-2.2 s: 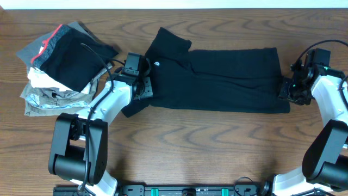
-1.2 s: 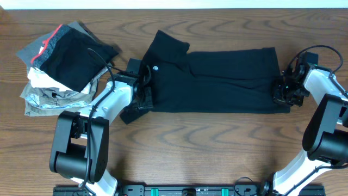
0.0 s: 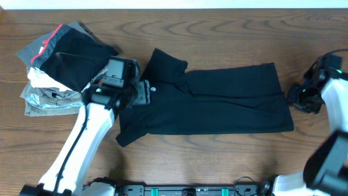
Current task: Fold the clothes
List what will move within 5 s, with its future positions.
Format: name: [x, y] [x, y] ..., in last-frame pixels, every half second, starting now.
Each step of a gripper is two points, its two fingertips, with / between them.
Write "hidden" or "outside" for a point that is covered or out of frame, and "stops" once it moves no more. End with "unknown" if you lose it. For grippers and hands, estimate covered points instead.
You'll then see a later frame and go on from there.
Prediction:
robot's left gripper: [131, 92]/[149, 90] [133, 59]/[152, 58] [141, 67]/[157, 67] [150, 68]/[152, 68] [150, 65]/[150, 65] [149, 63]/[150, 63] [149, 63]/[150, 63] [149, 64]/[150, 64] [149, 64]/[150, 64] [149, 66]/[149, 66] [146, 72]/[146, 72]
robot's right gripper: [288, 102]/[295, 105] [288, 84]/[300, 90] [286, 87]/[299, 91] [287, 86]/[298, 91] [276, 68]/[288, 70] [265, 64]/[276, 66] [266, 63]/[273, 64] [264, 64]/[273, 66] [268, 68]/[272, 68] [270, 70]/[270, 70] [280, 74]/[280, 74]

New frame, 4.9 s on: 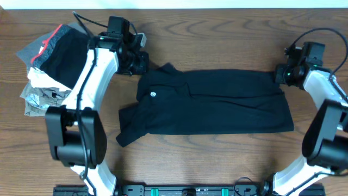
black t-shirt: [203, 103] [202, 107] [201, 112] [201, 115] [202, 116] stops
robot's left gripper: [146, 69]/[147, 69] [144, 82]/[145, 82] [142, 92]/[142, 92] [140, 101]/[141, 101] [140, 111]/[141, 110] [140, 124]/[140, 124] [143, 105]/[144, 105] [155, 103]/[156, 103] [155, 117]/[155, 117] [155, 127]/[156, 127] [153, 112]/[155, 112]
robot's right gripper: [278, 74]/[278, 74] [279, 90]/[279, 90] [283, 103]/[283, 103] [289, 106]/[289, 106] [296, 112]/[296, 112] [299, 113]/[303, 114] [279, 103]/[282, 103] [272, 99]/[275, 100] [273, 107]/[276, 108] [274, 108]/[279, 110] [272, 110]/[278, 112]

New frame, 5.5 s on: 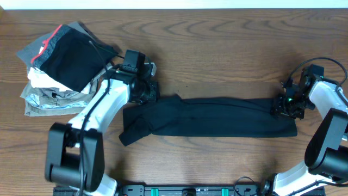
robot's left gripper: [151, 96]/[159, 96] [163, 100]/[170, 100] [171, 104]/[173, 104] [178, 113]/[178, 113] [192, 126]/[196, 127] [193, 125]/[197, 127] [191, 118]/[198, 120] [193, 119]/[200, 121] [194, 120]/[200, 121] [196, 122]/[196, 122] [206, 108]/[206, 108]

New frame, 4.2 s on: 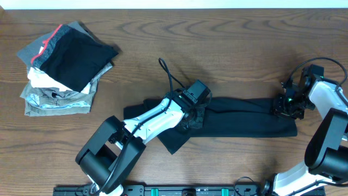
black t-shirt: [204, 120] [205, 119] [205, 118] [206, 118] [206, 118] [206, 118] [206, 118] [205, 117] [215, 116] [224, 116] [212, 116]
robot's left gripper: [193, 121]/[200, 122] [197, 121]/[198, 121] [209, 104]/[210, 104] [203, 99]/[207, 100] [187, 106]/[193, 107] [161, 98]/[168, 98] [162, 99]/[168, 99] [162, 99]/[168, 99] [163, 102]/[169, 102] stops
robot's right gripper: [270, 112]/[277, 115] [270, 112]/[277, 115] [270, 112]/[277, 115] [270, 112]/[277, 115] [270, 110]/[280, 114] [287, 106]/[303, 116] [279, 115]/[295, 124] [280, 119]/[284, 122] [297, 113]/[297, 113] [302, 105]/[303, 105] [248, 99]/[251, 99]

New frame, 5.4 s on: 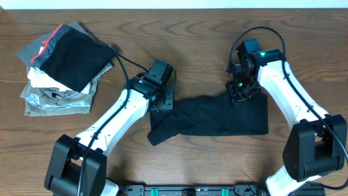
robot's left gripper: [161, 103]/[168, 103] [161, 103]/[168, 103] [161, 103]/[168, 103] [161, 103]/[167, 103] [161, 103]/[167, 103] [161, 103]/[167, 103] [161, 104]/[167, 104] [156, 106]/[170, 106] [149, 113]/[164, 111] [155, 114]/[168, 112] [160, 113]/[161, 113]
robot's right gripper: [231, 102]/[234, 101] [224, 105]/[229, 104] [221, 115]/[228, 113] [217, 118]/[225, 115] [224, 118]/[224, 118] [219, 123]/[219, 123] [208, 129]/[217, 123] [216, 115]/[228, 110] [224, 108]/[238, 105] stops

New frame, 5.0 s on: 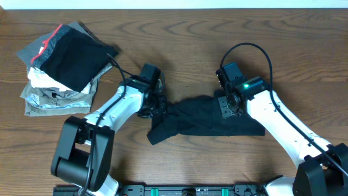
black t-shirt: [209, 117] [175, 110] [167, 101] [175, 105] [182, 107] [183, 107] [182, 106] [182, 106] [184, 107] [188, 108] [191, 109]
robot's left gripper: [160, 113]/[161, 113] [119, 99]/[119, 99] [127, 70]/[127, 70] [171, 95]/[172, 95] [195, 105]/[195, 105] [197, 105]/[198, 105] [163, 73]/[172, 75] [155, 77]/[164, 78] [158, 86]/[166, 87] [170, 95]/[177, 97] [171, 96]/[178, 97]
robot's right gripper: [225, 110]/[239, 107] [225, 109]/[240, 106] [229, 107]/[244, 105] [232, 106]/[248, 104] [232, 106]/[248, 105] [230, 106]/[248, 104] [220, 102]/[240, 100] [198, 106]/[214, 102] [194, 111]/[194, 111] [211, 113]/[212, 113] [229, 115]/[231, 115]

